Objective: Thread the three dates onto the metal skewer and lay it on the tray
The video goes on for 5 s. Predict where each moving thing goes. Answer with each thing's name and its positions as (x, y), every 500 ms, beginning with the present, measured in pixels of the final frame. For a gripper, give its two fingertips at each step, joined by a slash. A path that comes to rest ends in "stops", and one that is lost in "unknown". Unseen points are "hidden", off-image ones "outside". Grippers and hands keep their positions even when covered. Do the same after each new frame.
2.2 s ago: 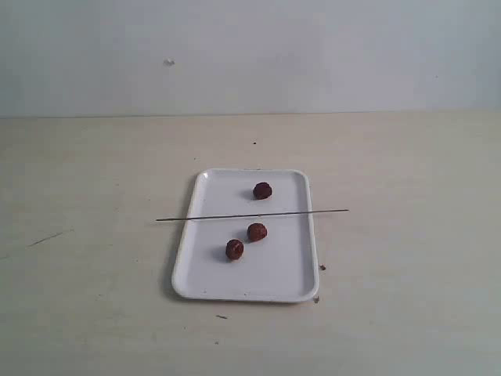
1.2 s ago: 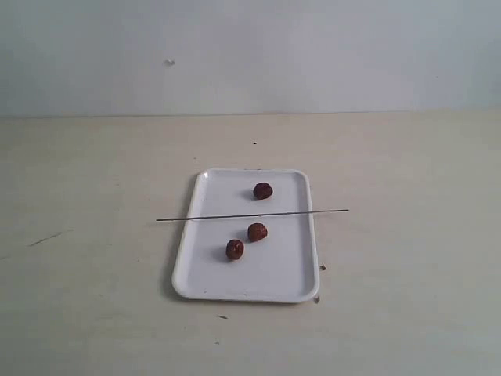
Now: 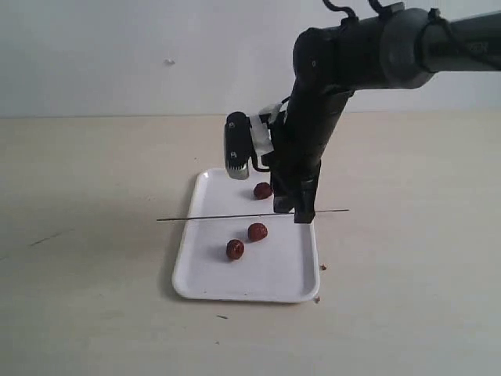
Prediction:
thin metal skewer: (252, 215) (252, 215) (252, 215) (257, 212) (267, 92) (370, 116) (385, 108) (384, 109) (385, 116) (385, 121) (385, 123)
robot's left gripper: outside outside outside outside outside outside outside outside outside (177, 176)/(177, 177) (235, 219)/(217, 250)
robot's right gripper: (278, 212)/(275, 189) (278, 226)/(276, 205) (288, 229)/(287, 211) (288, 221)/(288, 219) (294, 116)/(296, 115) (380, 146)/(382, 145) (393, 138)/(395, 138) (392, 142)/(394, 142) (393, 146)/(394, 145) (394, 151)/(395, 151) (394, 153)/(395, 152)

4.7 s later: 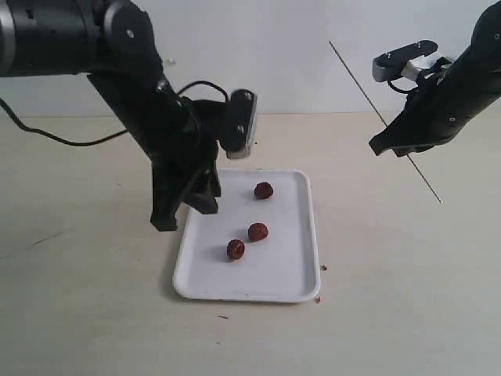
thin metal skewer: (385, 122) (384, 124) (384, 124) (384, 124) (384, 124) (384, 124) (384, 124) (384, 124) (384, 124) (352, 145) (313, 153)
dark red date: (235, 249) (235, 249) (235, 249) (235, 249) (235, 249) (235, 249) (237, 250) (240, 251) hidden (219, 45) (219, 51)
robot's left gripper: (216, 195)/(211, 214) (240, 221)/(220, 251) (246, 231)/(227, 261) (247, 232)/(228, 261) (248, 238)/(230, 267) (245, 243)/(232, 263) (247, 243)/(235, 264) (248, 244)/(237, 263) (272, 190)/(271, 210) (226, 49)/(239, 41) (217, 60)/(227, 44)
robot's right gripper: (394, 152)/(395, 151) (394, 153)/(395, 153) (394, 154)/(395, 153) (394, 154)/(395, 153) (394, 153)/(395, 153) (394, 153)/(395, 152) (394, 153)/(395, 152) (394, 153)/(395, 152) (394, 153)/(395, 152) (368, 175)/(369, 174) (318, 187)/(318, 186)

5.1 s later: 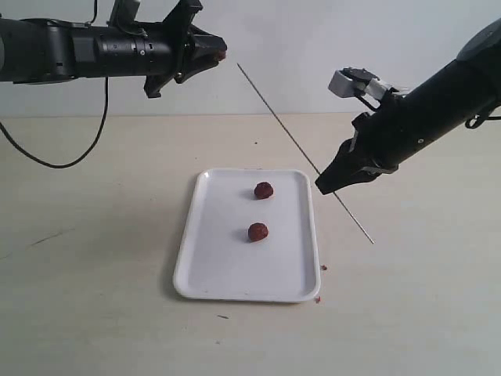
thin metal skewer: (305, 154) (300, 149) (297, 150) (297, 148) (289, 128) (281, 106) (287, 97) (301, 96) (316, 96) (323, 96) (332, 102)
dark red date: (218, 52) (222, 52) (223, 53) (238, 56) (257, 67) (272, 77) (287, 87) (302, 97) (317, 107) (324, 108) (334, 116)
robot's left gripper: (217, 60)/(227, 44) (222, 59)/(231, 44) (220, 59)/(229, 44) (242, 63)/(252, 49) (252, 72)/(264, 59) (281, 86)/(294, 75) (278, 96)/(297, 83) (272, 111)/(304, 100) (246, 140)/(276, 151) (235, 172)/(241, 213) (255, 192)/(221, 222)
robot's right gripper: (317, 188)/(318, 188) (306, 182)/(307, 181) (308, 186)/(309, 185) (309, 184)/(310, 183) (296, 161)/(296, 160) (279, 135)/(280, 135) (271, 132)/(272, 131) (271, 132)/(272, 132) (313, 133)/(314, 133) (324, 133)/(325, 133) (343, 141)/(344, 141)

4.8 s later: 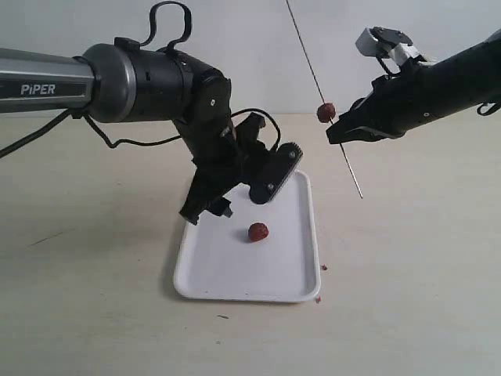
thin metal skewer: (323, 98) (346, 108) (346, 108) (346, 108) (346, 108) (346, 108) (345, 109) (341, 116) (323, 140) (308, 145) (307, 145)
dark red date: (326, 113) (348, 120) (348, 120) (348, 120) (348, 120) (348, 120) (347, 121) (342, 128) (325, 150) (312, 157) (312, 157)
dark red date: (258, 232) hidden hidden hidden hidden hidden hidden (258, 82) (225, 40) (233, 47) (243, 49)
robot's left gripper: (252, 176)/(227, 214) (276, 222)/(238, 248) (272, 219)/(241, 238) (275, 225)/(252, 239) (274, 226)/(253, 239) (272, 227)/(256, 237) (286, 189)/(278, 203) (252, 74)/(264, 76) (226, 45)/(232, 31) (233, 52)/(239, 38) (243, 55)/(249, 41)
robot's right gripper: (328, 137)/(329, 137) (349, 143)/(350, 143) (349, 143)/(350, 143) (349, 143)/(350, 143) (349, 143)/(350, 143) (349, 143)/(350, 143) (349, 143)/(350, 143) (345, 150)/(346, 150) (331, 178)/(332, 178) (319, 183)/(319, 182) (319, 180)/(320, 180)

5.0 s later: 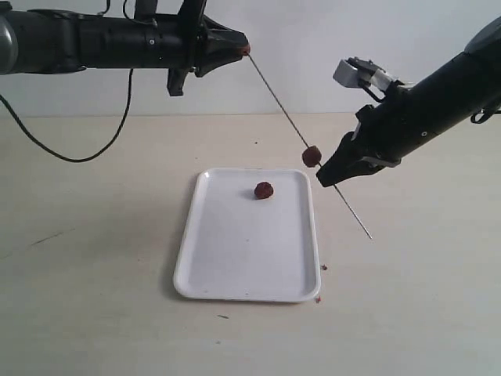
thin metal skewer: (307, 145) (325, 130) (344, 115) (362, 100) (362, 103) (362, 104) (361, 105) (361, 105) (362, 110) (363, 117) (365, 146)
dark red date: (312, 157) (329, 143) (347, 128) (365, 114) (363, 117) (364, 119) (364, 119) (363, 120) (365, 125) (366, 132) (371, 160)
dark red date: (243, 49) (282, 65) (322, 82) (362, 99) (360, 101) (361, 103) (361, 103) (360, 104) (360, 110) (361, 116) (361, 145)
robot's left gripper: (243, 55)/(249, 41) (278, 78)/(287, 67) (286, 108)/(315, 88) (238, 146)/(268, 163) (265, 135)/(259, 176) (265, 168)/(267, 206) (262, 154)/(286, 180) (256, 176)/(277, 202) (259, 186)/(270, 200) (258, 184)/(270, 196) (254, 164)/(267, 168)
robot's right gripper: (319, 180)/(320, 180) (310, 154)/(310, 154) (304, 135)/(305, 135) (362, 136)/(363, 136) (361, 138)/(362, 138) (361, 139)/(362, 139) (361, 140)/(362, 140) (361, 140)/(362, 140) (360, 141)/(361, 141) (361, 143)/(362, 143) (372, 183)/(373, 183)

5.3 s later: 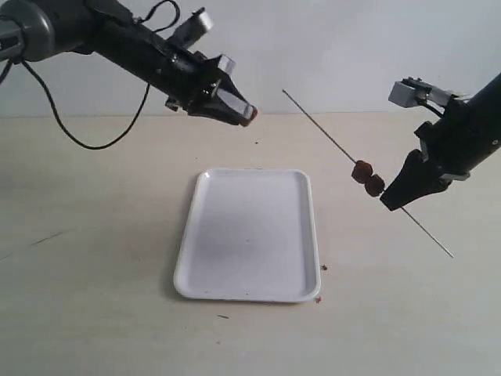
thin metal skewer: (367, 173) (362, 175) (357, 177) (354, 178) (353, 176) (352, 174) stops
dark red date: (374, 186) (370, 189) (366, 192) (363, 193) (363, 191) stops
dark red date: (362, 172) (357, 175) (353, 178) (351, 179) (350, 177) stops
dark red date: (248, 116) (256, 107) (264, 99) (267, 92) (264, 88) (261, 83) (266, 84) (267, 85) (261, 85) (259, 78) (263, 81)
robot's left gripper: (239, 119)/(251, 115) (246, 97)/(256, 87) (253, 98)/(263, 89) (259, 100)/(269, 92) (250, 95)/(260, 86) (253, 90)/(263, 80) (262, 93)/(272, 83) (267, 94)/(277, 85) (255, 93)/(265, 84) (253, 86)/(262, 76) (259, 90)/(269, 80)
robot's right gripper: (381, 205)/(382, 205) (373, 206)/(373, 205) (370, 212)/(370, 212) (370, 212)/(370, 212) (369, 212)/(370, 212) (369, 208)/(369, 207) stops

